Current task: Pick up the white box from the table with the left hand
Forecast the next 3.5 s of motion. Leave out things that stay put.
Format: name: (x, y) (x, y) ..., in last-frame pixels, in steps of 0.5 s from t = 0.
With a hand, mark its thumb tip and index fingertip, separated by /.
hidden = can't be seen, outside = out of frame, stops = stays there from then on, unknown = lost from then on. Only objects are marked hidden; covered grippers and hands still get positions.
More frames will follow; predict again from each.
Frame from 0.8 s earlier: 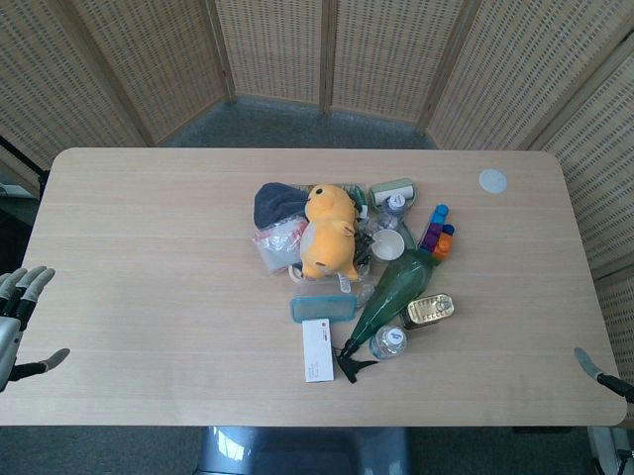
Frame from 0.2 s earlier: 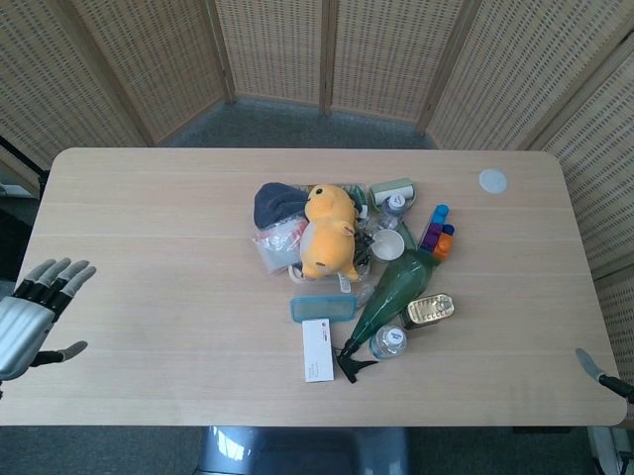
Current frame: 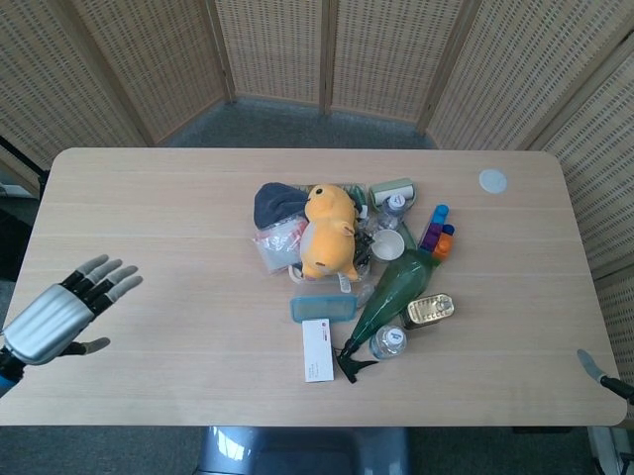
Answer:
white box: (318, 350) (318, 350) (318, 350) (318, 350) (318, 350) (309, 352) (304, 350) (294, 325)
left hand: (108, 340)/(141, 279) (181, 356)/(234, 320) (228, 366)/(290, 346) (264, 367)/(326, 352) (290, 369)/(352, 359) (296, 368)/(339, 363) (295, 365)/(326, 361) (286, 342)/(317, 337)
right hand: (580, 350)/(632, 293) (583, 350)/(632, 294) (586, 351)/(632, 295) (594, 351)/(632, 296) (603, 353)/(632, 298) (607, 355)/(632, 300) (606, 356)/(632, 301) (601, 358)/(632, 303)

